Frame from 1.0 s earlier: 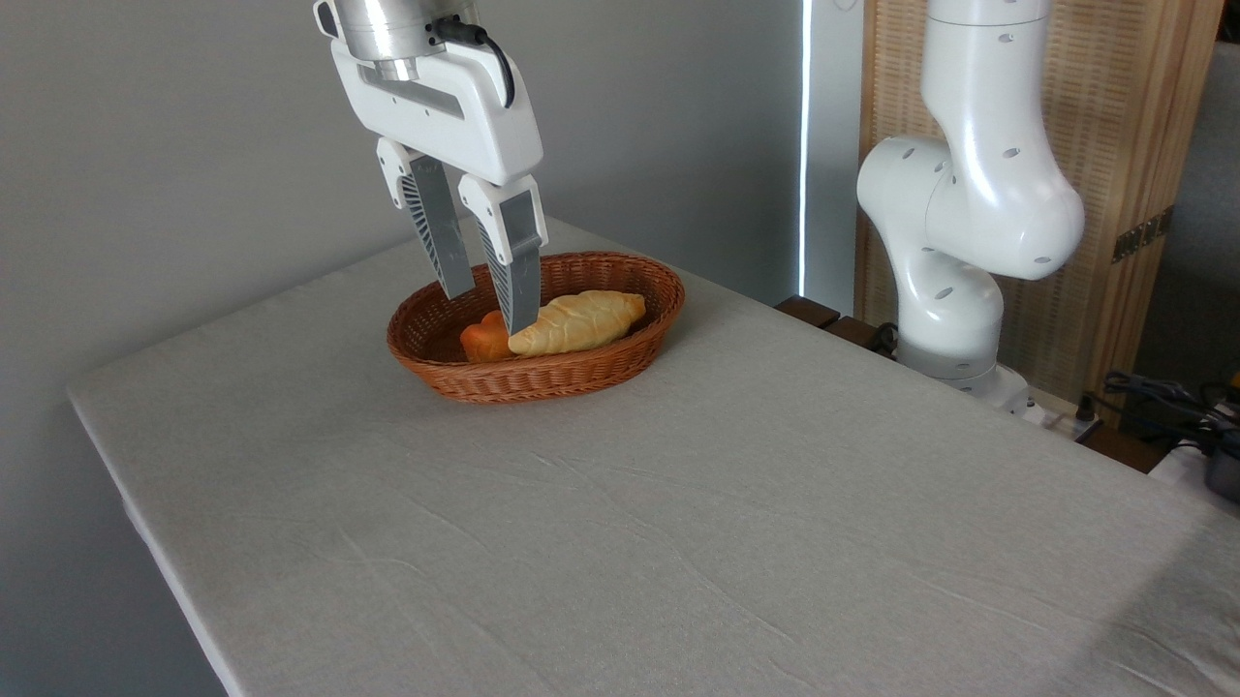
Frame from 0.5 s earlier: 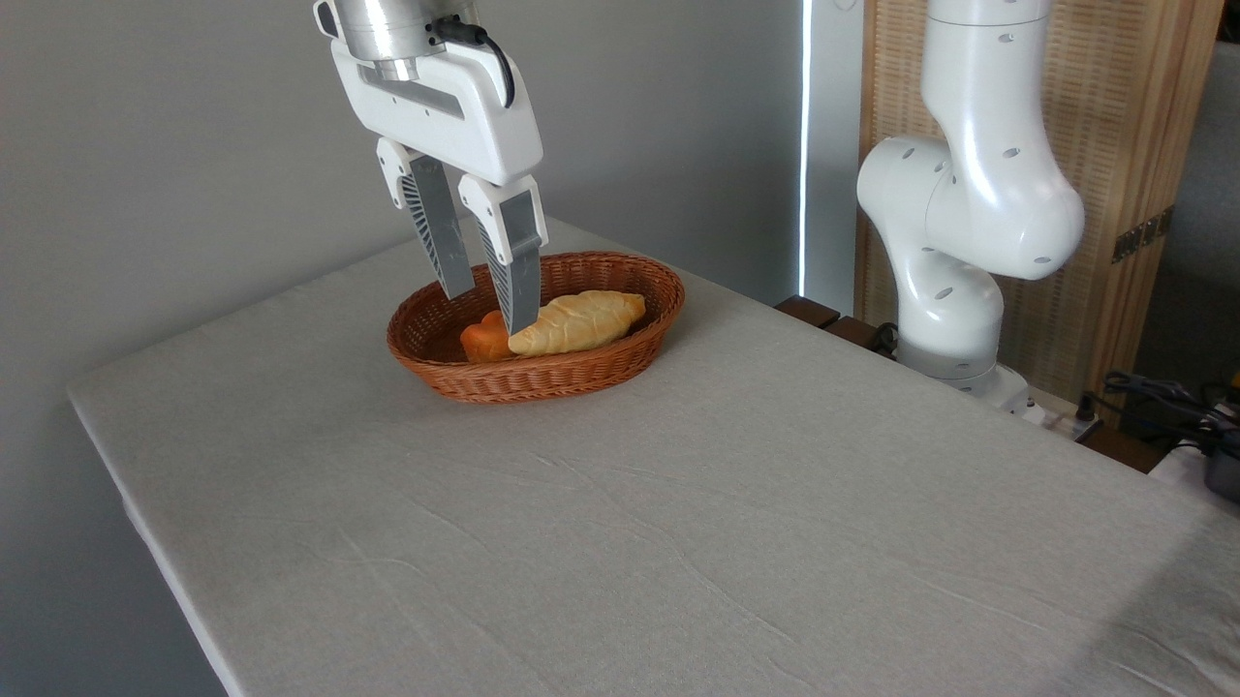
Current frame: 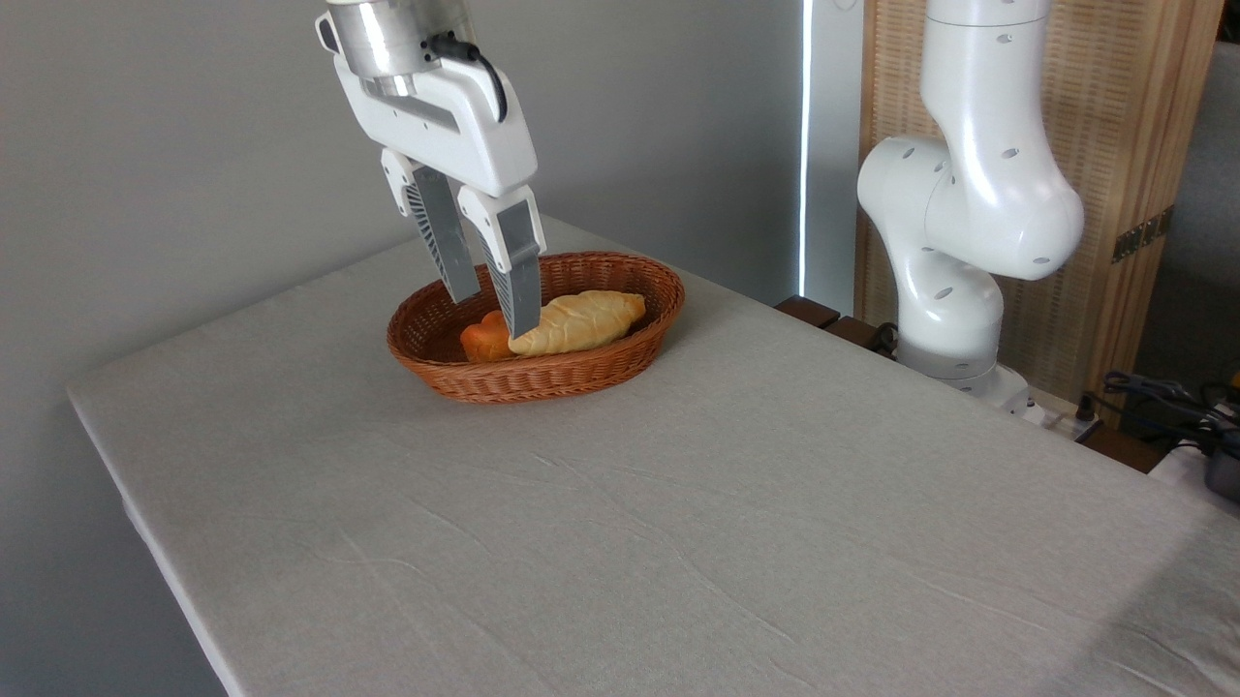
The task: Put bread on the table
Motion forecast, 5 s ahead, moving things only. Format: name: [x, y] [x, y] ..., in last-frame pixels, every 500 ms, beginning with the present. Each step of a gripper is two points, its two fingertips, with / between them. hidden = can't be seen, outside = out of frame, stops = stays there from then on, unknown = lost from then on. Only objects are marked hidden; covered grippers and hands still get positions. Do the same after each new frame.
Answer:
braided bread loaf: [575, 321] [575, 321] [582, 322] [586, 324] [584, 326] [585, 327] [563, 314] [506, 301] [450, 367] [419, 428] [441, 449]
robot gripper: [467, 298]/[523, 335] [506, 261]/[556, 300] [527, 291]/[571, 323] [551, 316]/[590, 342] [579, 318]/[619, 345] [594, 318]/[619, 344] [576, 306]/[596, 329] [517, 287]/[541, 309] [459, 347]/[489, 371] [421, 403]/[463, 436] [423, 426]/[488, 477]

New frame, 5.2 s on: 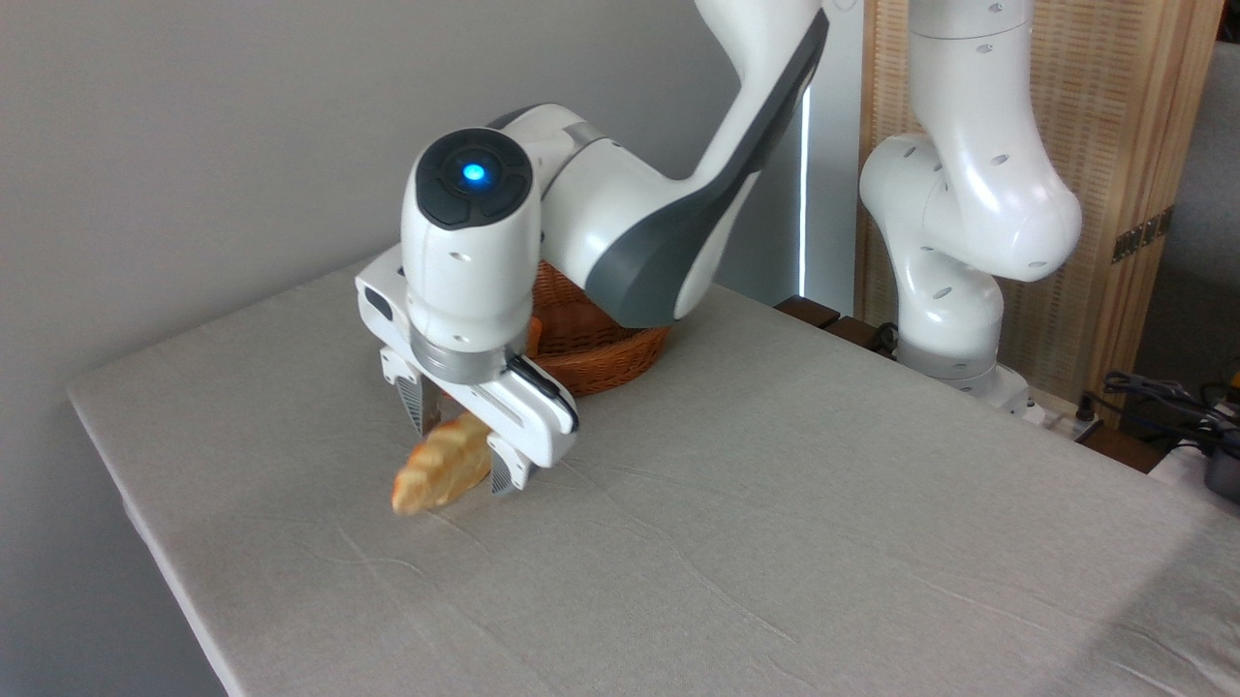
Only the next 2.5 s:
braided bread loaf: [449, 457] [492, 500] stops
robot gripper: [424, 436]/[498, 494] [484, 424]/[552, 482] [444, 342]/[506, 394] [431, 311]/[489, 352] [450, 322]/[515, 360] [467, 323]/[535, 361]

